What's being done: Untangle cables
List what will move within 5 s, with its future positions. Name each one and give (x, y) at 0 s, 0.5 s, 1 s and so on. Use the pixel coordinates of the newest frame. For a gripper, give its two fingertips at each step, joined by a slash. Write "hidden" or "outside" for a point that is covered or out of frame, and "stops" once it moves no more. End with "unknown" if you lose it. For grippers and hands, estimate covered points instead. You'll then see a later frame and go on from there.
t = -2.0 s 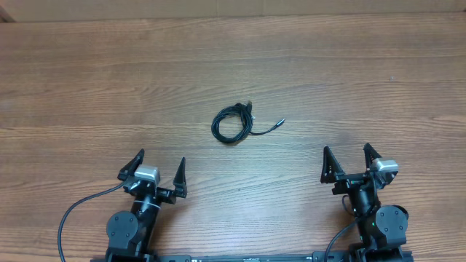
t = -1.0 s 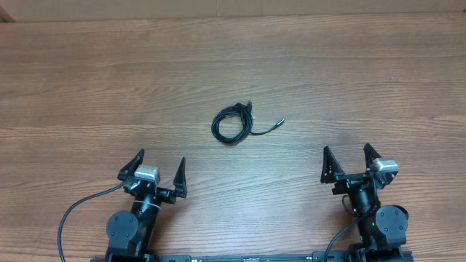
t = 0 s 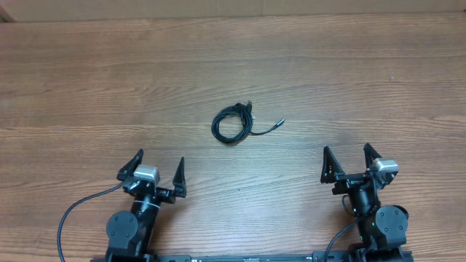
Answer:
left gripper: (142, 149)/(183, 156) (141, 150)/(181, 155) (140, 150)/(181, 153) (135, 146)/(181, 146) (140, 144)/(189, 146) (143, 152)/(193, 154) (153, 144)/(202, 151) (163, 134)/(211, 147) (174, 125)/(220, 143) (180, 125)/(225, 142) (184, 122)/(228, 138)

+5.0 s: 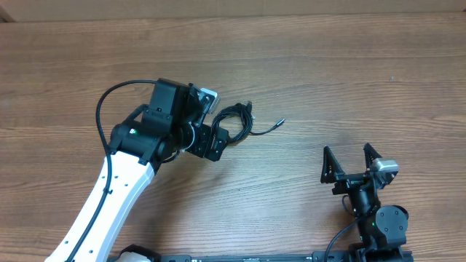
left gripper: (184, 122)/(228, 138) (184, 123)/(228, 138) (184, 123)/(228, 138) (184, 122)/(228, 138) (187, 115)/(231, 129) (194, 112)/(235, 126) (203, 113)/(242, 127) (210, 111)/(248, 123) (215, 109)/(253, 118) (218, 110)/(254, 116) (221, 110)/(252, 116)
right gripper: (326, 146)/(367, 143) (326, 146)/(367, 143) (326, 146)/(367, 143) (326, 146)/(367, 143) (326, 146)/(367, 143) (326, 146)/(367, 143) (326, 146)/(367, 143) (326, 146)/(367, 143) (325, 147)/(365, 144) (321, 149)/(358, 144) (318, 156)/(353, 154)

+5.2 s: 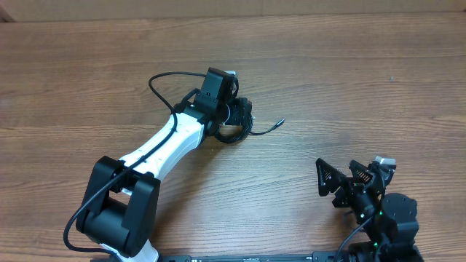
coiled black cable bundle: (237, 123) (237, 123) (237, 123) (240, 122) (240, 122) (251, 115) (261, 124) (263, 128) (264, 128) (267, 128) (274, 129)
left gripper: (222, 110)/(250, 116) (225, 111)/(250, 117) (227, 113)/(249, 120) (234, 117)/(244, 121) (235, 118)/(242, 121) (247, 109)/(254, 112) (252, 119)/(258, 122) (253, 122)/(259, 125) (254, 122)/(260, 125) (256, 122)/(262, 124) (260, 121)/(266, 123)
right gripper: (318, 159)/(352, 161) (313, 154)/(348, 157) (309, 154)/(343, 156) (308, 155)/(342, 156) (308, 157)/(341, 159) (308, 156)/(341, 157) (301, 154)/(330, 159) (288, 154)/(315, 158) (277, 152)/(302, 154) (275, 145)/(299, 149) (274, 148)/(297, 152)

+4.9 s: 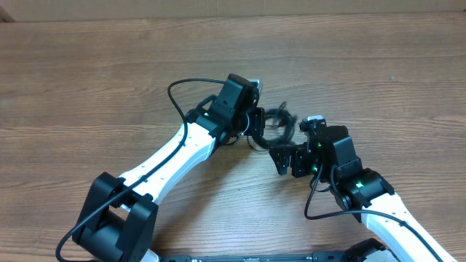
coiled black cable bundle: (274, 129) (275, 128) (275, 128) (275, 128) (275, 128) (275, 128) (274, 126) (273, 125) (258, 118) (234, 132) (242, 124)
left gripper: (258, 122)/(264, 124) (269, 116)/(274, 119) (277, 110)/(282, 114) (274, 116)/(280, 120) (271, 122)/(278, 126) (268, 124)/(275, 129) (264, 122)/(270, 126) (260, 120)/(265, 123) (238, 119)/(243, 122) (227, 129)/(232, 132) (234, 115)/(241, 118)
right gripper: (269, 149)/(293, 153) (293, 142)/(312, 148) (317, 138)/(333, 147) (314, 140)/(331, 148) (308, 142)/(327, 148) (303, 143)/(322, 149) (297, 145)/(317, 150) (291, 147)/(311, 151) (294, 150)/(312, 153) stops

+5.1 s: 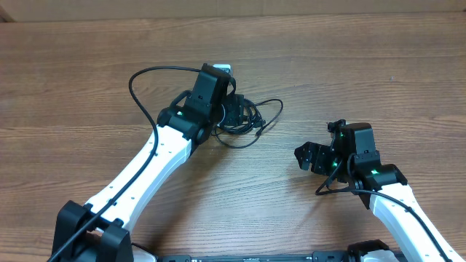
coiled black cable bundle: (245, 121) (245, 121) (245, 121) (245, 121) (246, 122) (247, 122) (247, 122) (246, 121) (253, 123) (258, 130) (255, 138)
left gripper: (237, 111)/(243, 114) (230, 108)/(238, 113) (223, 105)/(232, 112) (222, 104)/(231, 112) (225, 103)/(233, 112) (226, 104)/(233, 112) (225, 107)/(230, 112) (223, 109)/(227, 113) (233, 107)/(235, 110) (239, 109)/(240, 113) (238, 117)/(239, 121)
right gripper: (295, 151)/(313, 153) (295, 152)/(313, 154) (295, 152)/(313, 155) (295, 153)/(313, 155) (295, 154)/(313, 156) (295, 154)/(313, 156) (295, 154)/(313, 156) (295, 154)/(313, 156) (291, 146)/(309, 149) (288, 140)/(305, 145) (287, 140)/(303, 145)

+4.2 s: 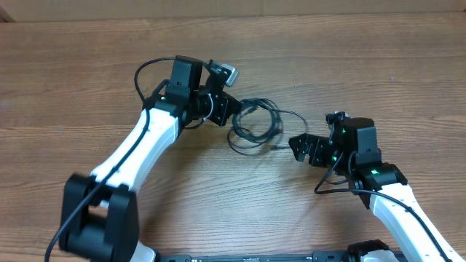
coiled black cable bundle: (259, 125) (256, 133) (254, 141) (251, 146) (268, 148) (277, 152) stops
left gripper: (240, 105)/(241, 108) (239, 113)/(240, 116) (237, 120)/(238, 125) (237, 127)/(237, 131) (254, 124)/(253, 127) (266, 127)/(265, 130) (264, 125)/(263, 128) (263, 121)/(263, 124) (273, 120)/(272, 124) stops
right gripper: (289, 140)/(307, 145) (287, 140)/(304, 145) (286, 140)/(302, 145) (284, 140)/(299, 146) (280, 146)/(291, 149) (285, 147)/(291, 151) (285, 148)/(289, 151) stops

